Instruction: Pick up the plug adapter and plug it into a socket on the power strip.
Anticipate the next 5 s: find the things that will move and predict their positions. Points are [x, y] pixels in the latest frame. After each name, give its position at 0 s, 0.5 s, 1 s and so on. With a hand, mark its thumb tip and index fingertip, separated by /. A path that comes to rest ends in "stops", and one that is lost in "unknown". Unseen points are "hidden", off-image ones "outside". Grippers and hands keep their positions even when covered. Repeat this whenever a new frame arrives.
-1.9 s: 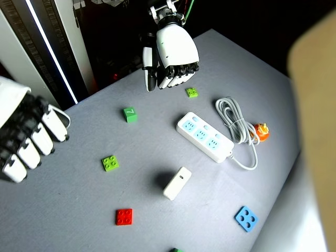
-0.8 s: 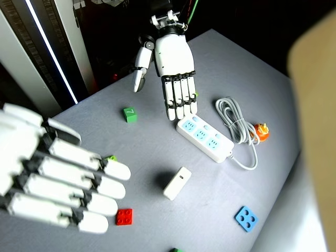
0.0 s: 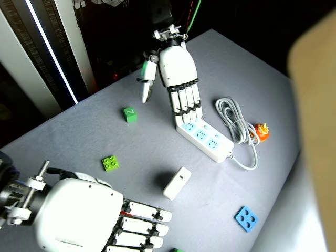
white plug adapter: [177, 183] [177, 183] [177, 183] [177, 183] [177, 183] [177, 183] [176, 183] [169, 182] [164, 191] hidden [167, 177]
left robot hand: [112, 191]/[171, 217] [134, 184]/[199, 205] [154, 180]/[210, 198] [162, 178]/[210, 196] [165, 175]/[207, 194] [166, 175]/[201, 194] [166, 175]/[193, 192] [165, 176]/[182, 186] [157, 184]/[176, 193] [157, 177]/[177, 185] [162, 163]/[180, 170]
right robot hand: [144, 102]/[180, 126] [149, 104]/[182, 126] [148, 107]/[181, 128] [150, 109]/[184, 130] stops

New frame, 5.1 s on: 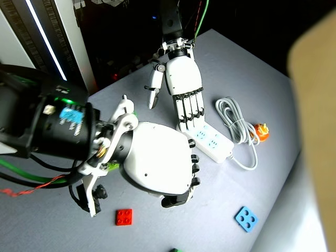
white plug adapter: [167, 177] hidden [208, 149] [216, 148] [217, 142] [216, 141] [218, 140] [219, 140] stops
left robot hand: [163, 161]/[181, 167] [190, 168]/[207, 176] [207, 136]/[224, 144] [215, 135]/[231, 143] [215, 131]/[231, 139] [214, 131]/[229, 138] [215, 130]/[230, 137] [216, 130]/[231, 138] [216, 131]/[231, 140] stops

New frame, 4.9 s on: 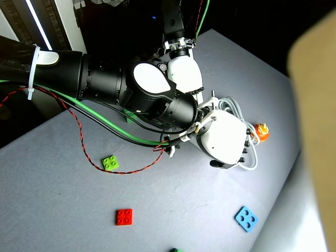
robot's right hand: [217, 147] [217, 148] [215, 149] [214, 148] [216, 147] [221, 144] [222, 143] [221, 141] [218, 142] [213, 142] [212, 143]

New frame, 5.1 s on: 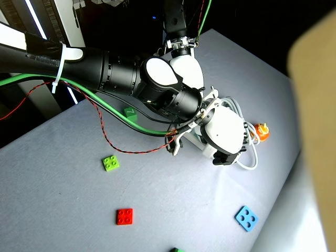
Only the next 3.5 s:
left robot hand: [213, 130]/[229, 137] [211, 129]/[235, 134] [205, 124]/[242, 130] [195, 115]/[242, 126] [165, 103]/[209, 119] [130, 93]/[168, 118] [116, 87]/[139, 122] [114, 84]/[124, 124]
right robot hand: [154, 107]/[186, 130] [155, 107]/[186, 130] [157, 105]/[188, 129] [161, 101]/[189, 126] [171, 96]/[198, 120] [184, 91]/[213, 106] [182, 85]/[212, 92] [174, 81]/[203, 86]

